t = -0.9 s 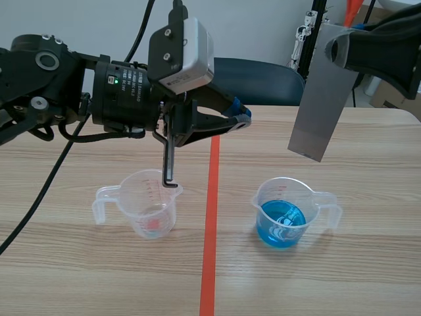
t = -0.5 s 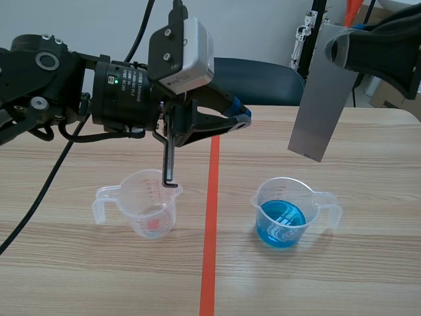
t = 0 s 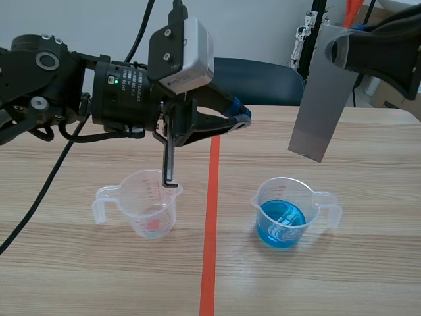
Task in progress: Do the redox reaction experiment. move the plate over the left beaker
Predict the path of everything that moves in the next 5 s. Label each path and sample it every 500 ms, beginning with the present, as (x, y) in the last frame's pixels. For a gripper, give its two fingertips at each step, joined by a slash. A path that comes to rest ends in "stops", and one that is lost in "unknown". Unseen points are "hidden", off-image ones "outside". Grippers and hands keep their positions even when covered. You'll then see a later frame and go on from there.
metal plate with orange tab: (325, 90) (323, 95) (322, 101) (305, 92) (264, 83) (216, 80) (164, 83) (114, 95) (79, 117) (99, 121) (118, 126)
robot's left gripper: (245, 119)/(245, 119) (228, 131)/(228, 131) (168, 133)/(168, 133) (114, 174)/(114, 174) (59, 230)/(59, 230) (56, 258)/(56, 258) (89, 295)/(89, 295) (87, 287)/(87, 287) (74, 285)/(74, 285) (55, 283)/(78, 292) (34, 274)/(96, 301)
robot's right gripper: (339, 47)/(339, 47) (338, 51)/(339, 51) (338, 52)/(339, 52) (313, 54)/(313, 54) (264, 45)/(264, 44) (209, 44)/(210, 44) (150, 48)/(151, 47) (94, 58)/(94, 58) (60, 83)/(61, 83) (102, 101)/(102, 101) (114, 98)/(114, 97)

